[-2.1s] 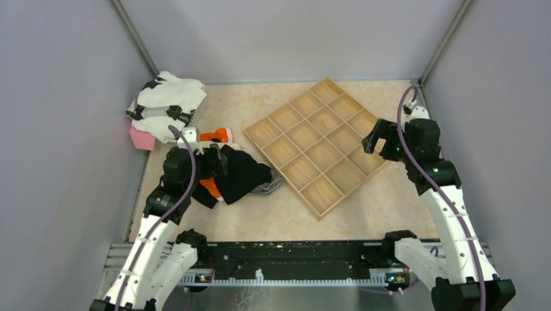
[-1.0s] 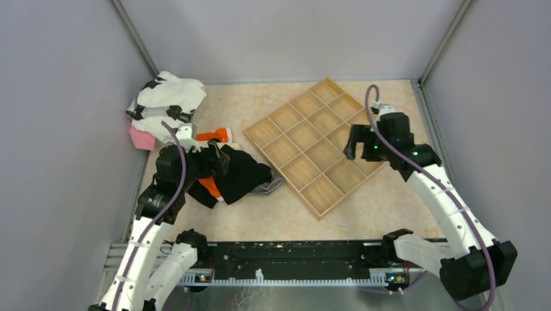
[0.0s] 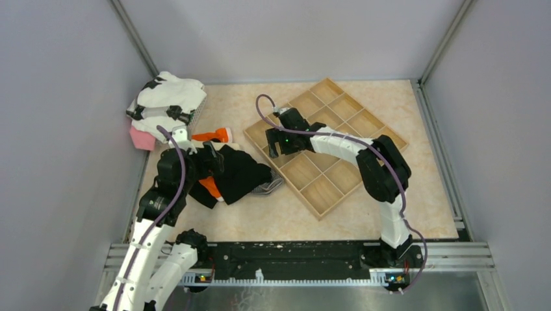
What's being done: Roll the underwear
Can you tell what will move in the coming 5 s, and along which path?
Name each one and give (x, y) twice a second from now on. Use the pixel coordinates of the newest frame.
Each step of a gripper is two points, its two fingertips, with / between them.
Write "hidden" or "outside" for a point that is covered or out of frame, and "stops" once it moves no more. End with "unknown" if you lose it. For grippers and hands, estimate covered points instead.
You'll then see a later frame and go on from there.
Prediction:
wooden compartment tray: (325, 145) (347, 137) (378, 127) (390, 123) stops
robot's left gripper: (196, 161)/(221, 156) (196, 161)/(221, 156) (196, 161)/(221, 156) (197, 162)/(221, 157) (196, 162)/(220, 156) (191, 166)/(215, 157) (184, 166)/(208, 156) stops
robot's right gripper: (270, 155)/(288, 150) (291, 130)/(310, 132) (320, 114)/(339, 120) (336, 98)/(354, 106) (335, 95)/(353, 101) (314, 113)/(334, 113) (268, 193)/(281, 175) (253, 207)/(254, 182) (240, 216)/(234, 199) (235, 203)/(230, 192) (232, 192)/(231, 192)

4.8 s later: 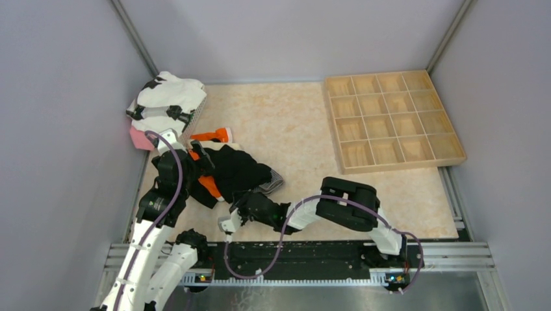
plain black underwear: (238, 174) (238, 166) (260, 155) (303, 158) (322, 181) (328, 191) (326, 194) (317, 195) (279, 189) (288, 207) (288, 208)
grey striped underwear: (257, 177) (257, 177) (257, 177) (258, 177) (258, 177) (257, 175) (264, 148) (271, 130) stops
orange underwear with white trim: (208, 162) (208, 162) (208, 162) (208, 162) (207, 161) (205, 159) (208, 142) (221, 135) stops
black underwear with cream waistband: (208, 170) (208, 170) (208, 170) (208, 170) (208, 170) (207, 169) (208, 151) (218, 141) stops
robot's left gripper: (182, 166)/(206, 156) (181, 166)/(205, 155) (181, 165)/(205, 155) (215, 163)/(238, 160) (245, 196)/(266, 196) (225, 190)/(246, 181) (234, 146)/(253, 139) (231, 127)/(252, 119) (216, 137)/(236, 129) (229, 176)/(249, 169) (249, 199)/(266, 195)
robot's right gripper: (233, 194)/(232, 193) (234, 175)/(234, 175) (263, 139)/(264, 138) (313, 130)/(313, 130) (339, 165)/(340, 165) (337, 169)/(338, 169) (334, 173)/(334, 173) (313, 177)/(314, 177) (299, 168)/(301, 168) (321, 193)/(339, 191) (317, 191)/(335, 188)

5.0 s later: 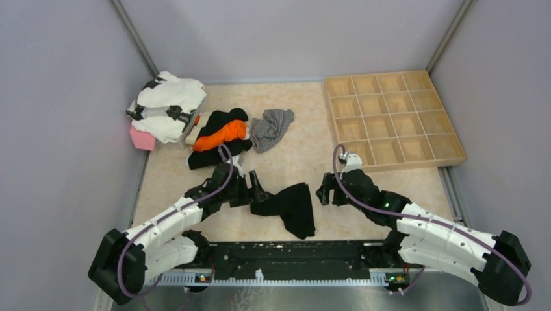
plain black underwear: (288, 208) (289, 208) (293, 182) (296, 186) (298, 200) (302, 204) (308, 194) (314, 184) (322, 181) (303, 208) (300, 210)
robot's left gripper: (249, 199)/(266, 196) (259, 199)/(264, 197) (284, 162)/(284, 162) (290, 164)/(293, 167) (252, 178)/(270, 185) (242, 195)/(261, 191) (242, 198)/(260, 192) (239, 198)/(258, 193) (236, 183)/(256, 178) (234, 187)/(254, 181) (245, 202)/(264, 198)
robot's right gripper: (317, 192)/(335, 189) (317, 193)/(334, 190) (325, 185)/(342, 184) (332, 183)/(349, 183) (328, 189)/(346, 188) (300, 180)/(315, 175) (290, 184)/(300, 180) (301, 173)/(302, 173) (324, 147)/(324, 146) (285, 209)/(293, 203) (299, 187)/(316, 182)

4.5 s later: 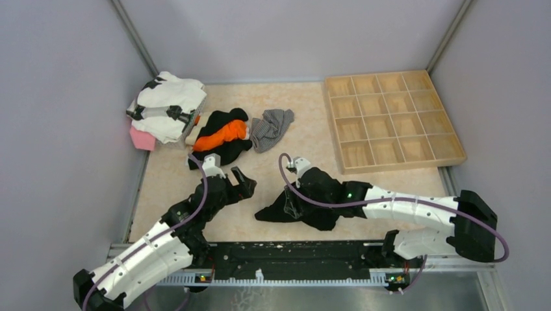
plain black underwear: (301, 210) (300, 210) (298, 209) (297, 204) (301, 169) (309, 183) (309, 188) stops
robot's left gripper: (234, 188)/(254, 182) (246, 203)/(264, 199) (249, 214)/(266, 210) (249, 209)/(265, 204) (239, 170)/(257, 162) (234, 184)/(252, 176) (248, 197)/(264, 192) (258, 218)/(272, 212) (265, 220)/(279, 211) (270, 218)/(284, 207) (281, 217)/(290, 209)
robot's right gripper: (285, 208)/(294, 202) (298, 188)/(315, 183) (288, 196)/(302, 189) (294, 183)/(294, 182) (306, 128)/(307, 128) (322, 215)/(332, 212) (312, 173)/(328, 167) (293, 154)/(301, 141) (294, 152)/(298, 140) (294, 150)/(295, 148) (297, 151)/(297, 150)

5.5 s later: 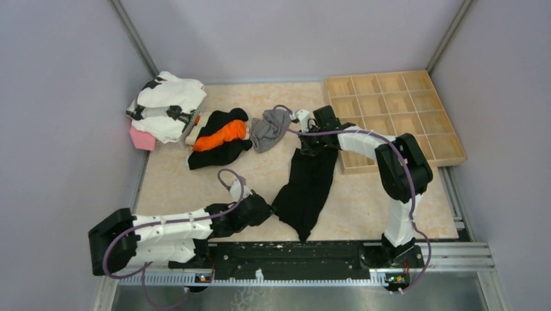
plain black underwear: (307, 190) (279, 158) (283, 173) (287, 188) (288, 187) (289, 173) (289, 210) stops
robot's left gripper: (274, 208)/(274, 208) (240, 175)/(240, 175) (226, 161)/(226, 161) (244, 184)/(244, 184) (241, 160)/(241, 160) (235, 155)/(235, 155) (243, 175)/(243, 175) (239, 167)/(255, 168) (218, 166)/(241, 159) (216, 204)/(236, 193) (216, 211)/(235, 199)
robot's right gripper: (301, 152)/(301, 152) (317, 128)/(317, 128) (335, 151)/(335, 151) (333, 182)/(333, 182) (325, 166)/(325, 166) (330, 165)/(331, 165) (329, 190)/(329, 190) (326, 174)/(331, 174) (316, 152)/(326, 151) (253, 166)/(264, 165) (243, 177)/(254, 175)

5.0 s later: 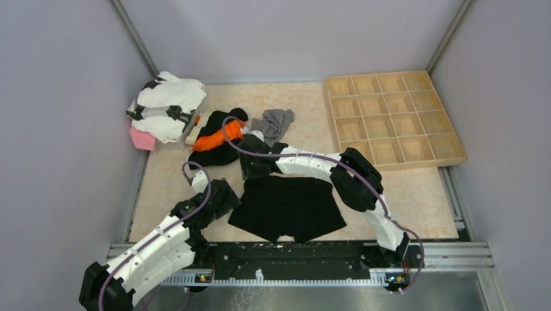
plain black underwear: (288, 208) (288, 208) (288, 207) (289, 207) (294, 205) (294, 205) (294, 205) (294, 205) (289, 200) (280, 189) (284, 186)
robot's left gripper: (216, 211)/(236, 199) (219, 210)/(238, 199) (222, 211)/(241, 201) (231, 208)/(245, 203) (235, 207)/(247, 203) (236, 208)/(244, 205) (232, 205)/(241, 203) (231, 209)/(235, 208) (235, 202)/(235, 202) (228, 179)/(228, 179) (248, 178)/(248, 178)
robot's right gripper: (243, 178)/(254, 176) (244, 179)/(251, 177) (248, 177)/(249, 177) (253, 175)/(253, 175) (259, 169)/(260, 169) (260, 169)/(261, 169) (260, 169)/(261, 169) (260, 169)/(260, 169) (257, 168)/(257, 168) (259, 139)/(260, 139) (280, 142)/(280, 142)

